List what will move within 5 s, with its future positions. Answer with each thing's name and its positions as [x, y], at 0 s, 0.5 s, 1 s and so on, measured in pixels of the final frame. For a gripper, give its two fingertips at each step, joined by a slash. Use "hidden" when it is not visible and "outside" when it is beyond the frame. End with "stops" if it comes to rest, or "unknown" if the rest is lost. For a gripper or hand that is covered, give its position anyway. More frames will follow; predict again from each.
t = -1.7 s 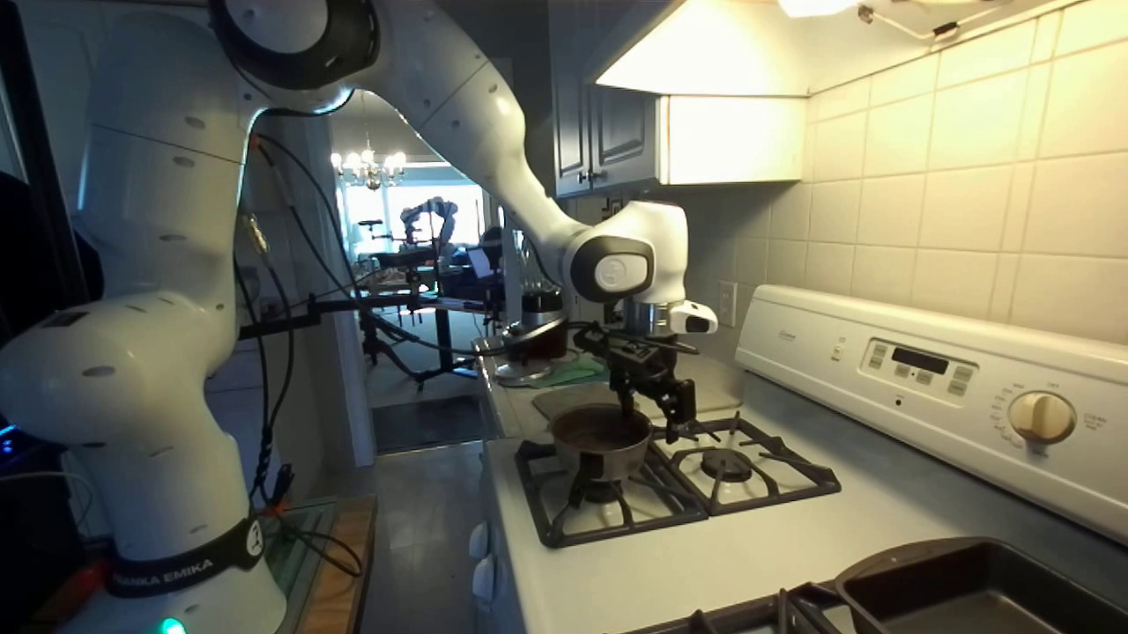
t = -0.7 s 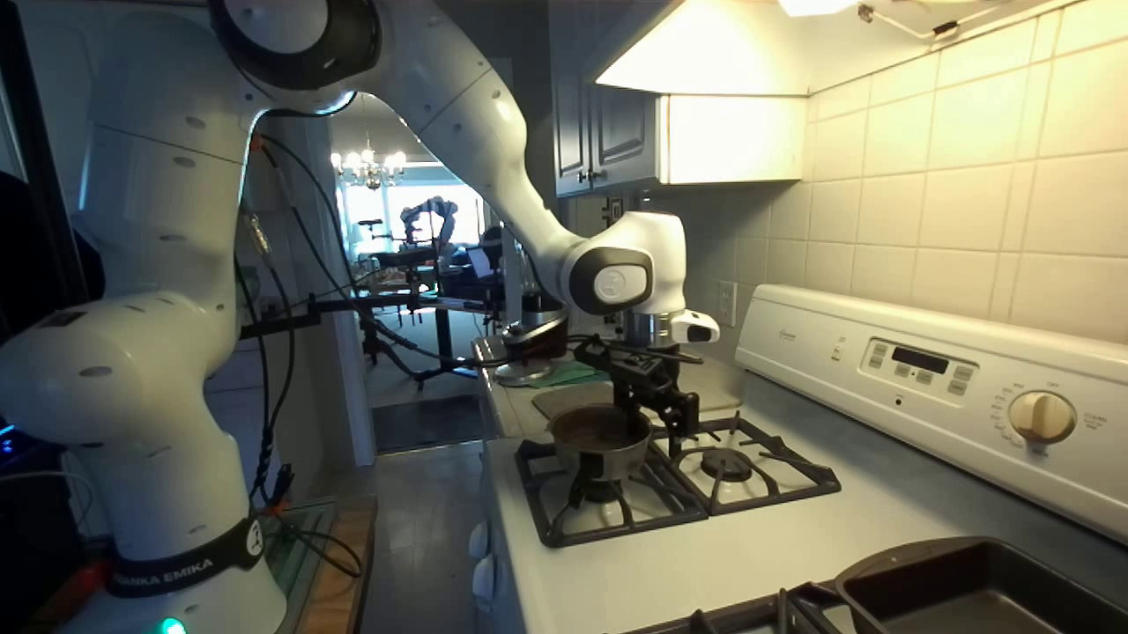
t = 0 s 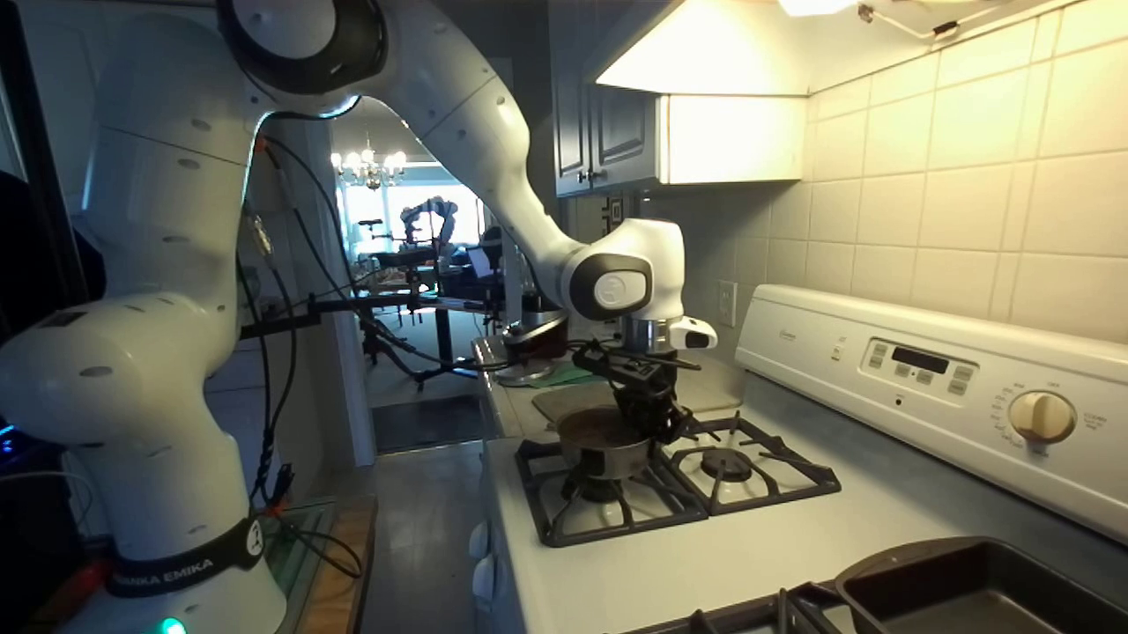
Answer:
small metal saucepan: [604, 444] [604, 437] [604, 431] [603, 428] [600, 421] [595, 408] [588, 397] [583, 392] [579, 391] stops
gripper: [655, 459]/[647, 455] [653, 456]/[651, 455] [649, 447]/[646, 445] [645, 444]/[642, 443] [644, 441]/[641, 439] [638, 423]/[635, 421] [627, 409]/[625, 408] [624, 404]/[622, 403] [619, 398]/[616, 397] stops

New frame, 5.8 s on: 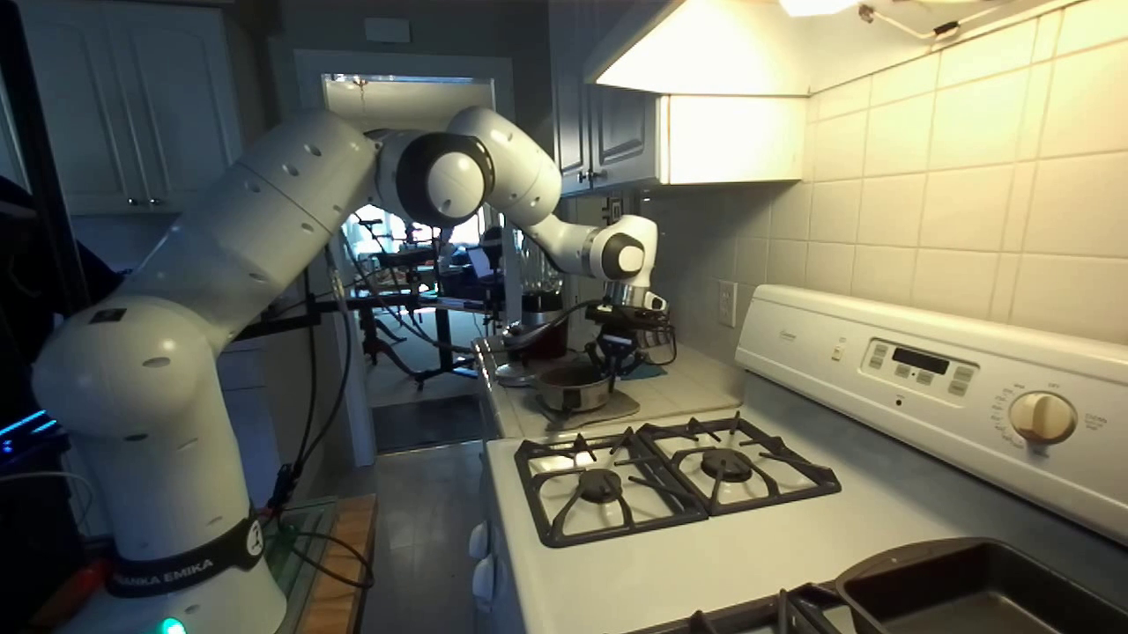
gripper: [612, 391]/[609, 391] [627, 384]/[604, 379] [651, 381]/[610, 373] [666, 383]/[626, 371] [678, 382]/[640, 364] [684, 381]/[646, 361] [669, 386]/[628, 370] [637, 378]/[595, 362] [624, 369]/[580, 355] [608, 361]/[564, 347] [607, 361]/[562, 346]

